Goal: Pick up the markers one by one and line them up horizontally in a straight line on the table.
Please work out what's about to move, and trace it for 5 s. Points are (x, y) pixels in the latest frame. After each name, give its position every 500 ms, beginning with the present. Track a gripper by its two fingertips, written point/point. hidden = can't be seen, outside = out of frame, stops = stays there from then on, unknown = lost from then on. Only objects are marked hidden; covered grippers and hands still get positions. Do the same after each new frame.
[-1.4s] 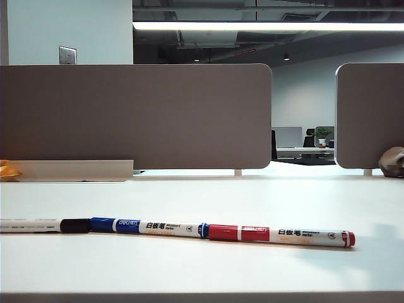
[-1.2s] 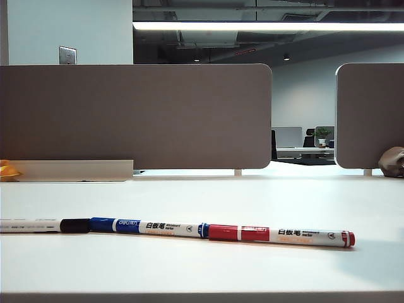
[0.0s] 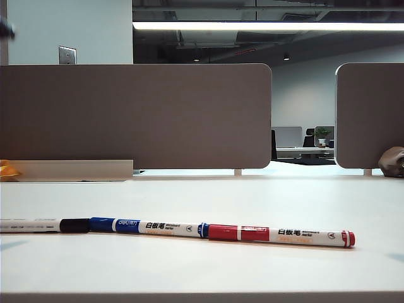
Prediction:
robot's left gripper: (8, 40)/(10, 39) (9, 101)/(12, 101) (5, 135)/(7, 135) outside/(0, 141) outside outside outside outside outside outside outside
robot's right gripper: outside (359, 59)/(360, 59) (358, 97)/(359, 97) (368, 144)/(369, 144) (394, 196)/(395, 196) (395, 197)/(396, 197) (395, 197)/(396, 197) (393, 184)/(394, 184) outside outside outside

